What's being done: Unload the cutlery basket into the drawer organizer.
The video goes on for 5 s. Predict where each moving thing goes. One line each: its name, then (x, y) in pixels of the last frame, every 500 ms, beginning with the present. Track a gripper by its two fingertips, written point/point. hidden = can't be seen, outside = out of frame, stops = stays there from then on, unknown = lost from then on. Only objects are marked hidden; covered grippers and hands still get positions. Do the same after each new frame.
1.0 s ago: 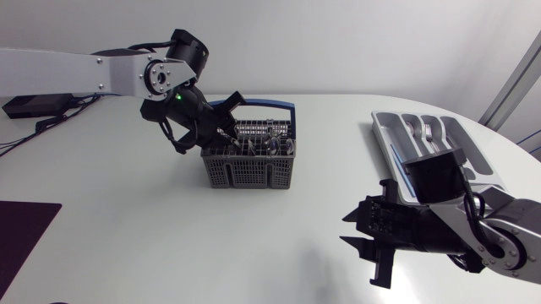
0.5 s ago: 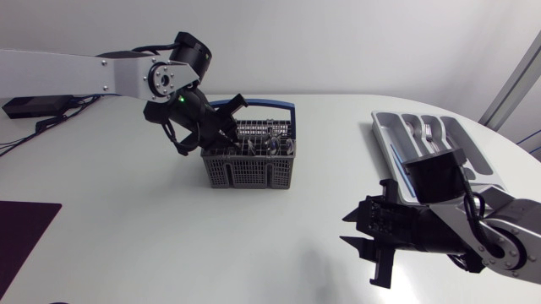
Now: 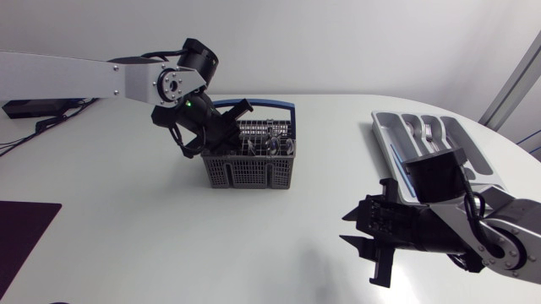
metal spoon: (232, 155) (231, 155) (231, 155) (230, 152) (231, 141) (231, 130) (236, 130) (248, 148) (260, 166) (292, 208) (309, 207)
robot's left gripper: (238, 151)/(241, 149) (239, 149)/(241, 148) (239, 148)/(240, 148) (238, 144)/(239, 143) (237, 134)/(238, 134) (236, 124)/(237, 124) (228, 115)/(228, 115) (237, 124)/(238, 124) (261, 168)/(262, 169) (294, 218)/(295, 218) (311, 215)/(312, 216)
robot's right gripper: (341, 239)/(344, 221) (341, 239)/(344, 221) (341, 240)/(344, 222) (342, 240)/(345, 222) (341, 242)/(344, 224) (341, 244)/(344, 225) (340, 245)/(343, 226) (341, 242)/(345, 222) (341, 240)/(347, 217) (329, 243)/(335, 217) (313, 230)/(320, 205)

